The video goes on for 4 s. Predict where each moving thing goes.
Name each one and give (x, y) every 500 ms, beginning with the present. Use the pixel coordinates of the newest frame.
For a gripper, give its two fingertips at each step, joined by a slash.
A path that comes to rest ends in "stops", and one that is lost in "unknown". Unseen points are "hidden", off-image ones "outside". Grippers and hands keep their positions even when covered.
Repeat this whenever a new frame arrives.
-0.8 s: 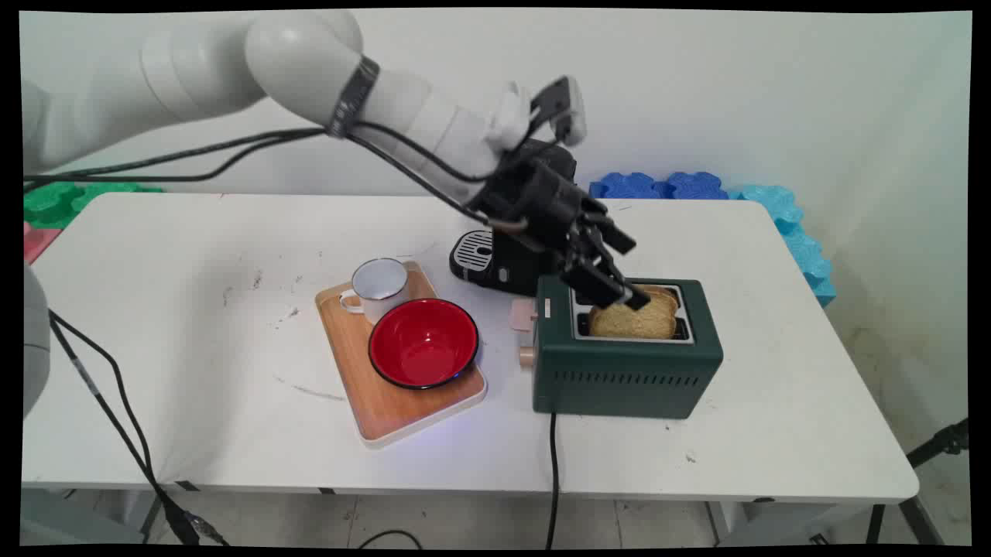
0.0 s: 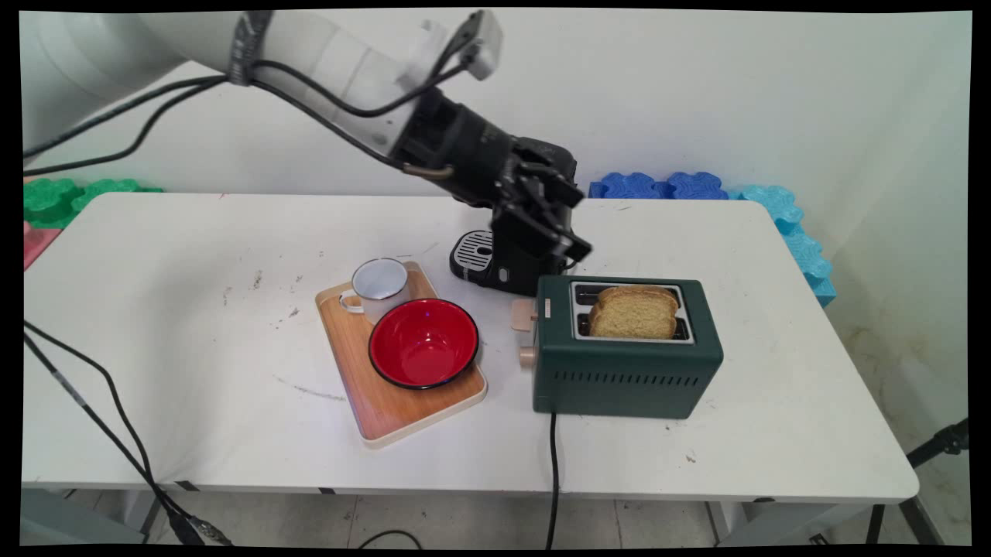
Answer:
pink toaster lever: (523, 314) (523, 314) (523, 314) (523, 315) (523, 317) (523, 320) (523, 325) (522, 331) (522, 337)
black robot gripper: (585, 252)/(579, 198) (558, 264)/(555, 228) (531, 275)/(531, 257) (514, 287)/(517, 281) (518, 299)/(522, 293) (522, 312)/(526, 305) (523, 320)/(528, 313) (522, 325)/(527, 319) (522, 331)/(526, 325)

